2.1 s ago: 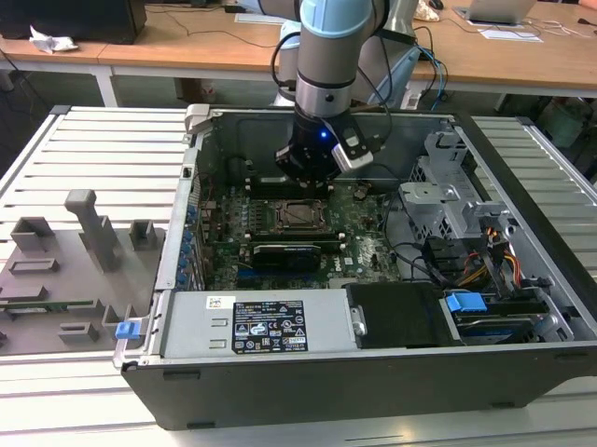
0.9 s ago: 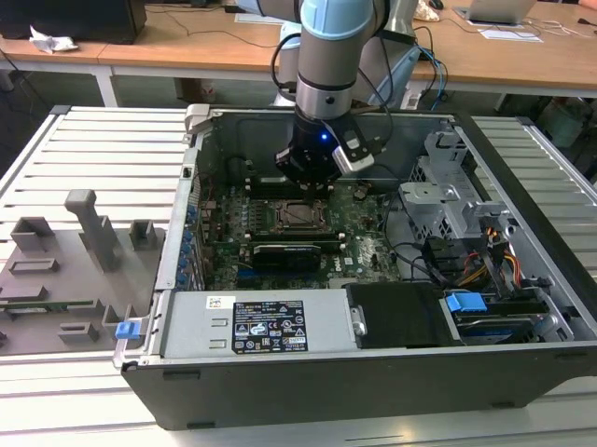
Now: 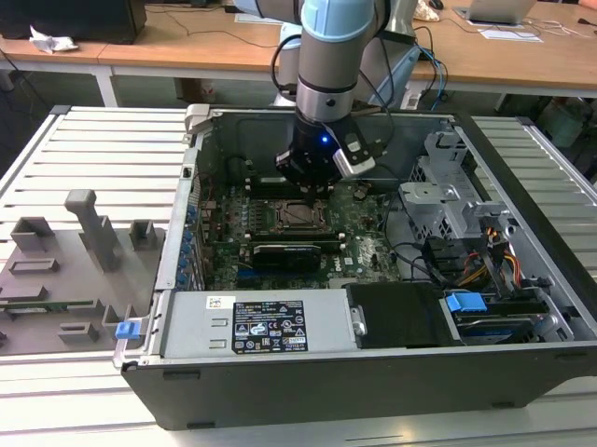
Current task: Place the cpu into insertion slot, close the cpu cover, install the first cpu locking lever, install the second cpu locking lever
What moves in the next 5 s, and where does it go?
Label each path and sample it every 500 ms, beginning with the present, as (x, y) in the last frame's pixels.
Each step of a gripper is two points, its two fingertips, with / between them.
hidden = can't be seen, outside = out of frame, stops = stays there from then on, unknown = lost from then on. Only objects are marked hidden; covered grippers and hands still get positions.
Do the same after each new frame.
gripper: (311, 202)/(310, 202) (311, 203)/(310, 203) (311, 198)/(311, 198) (312, 200)/(312, 201) (312, 204)/(312, 204) (313, 199)/(313, 199) (314, 204)/(314, 204) (315, 211)/(315, 211) (316, 219)/(316, 219) (313, 221)/(313, 221) (304, 224)/(304, 224)

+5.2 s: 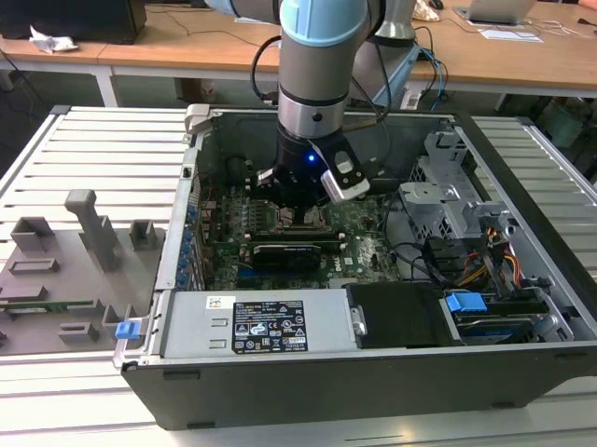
metal cpu locking lever: (309, 223) (306, 223) (304, 224) (302, 225) (300, 226) (298, 227) (297, 229) stops
gripper: (300, 224)/(299, 224) (296, 226)/(296, 226) (294, 227)/(293, 227) (286, 228)/(285, 228) (284, 230)/(284, 230) (281, 230)/(280, 230) (279, 231)/(279, 231) stops

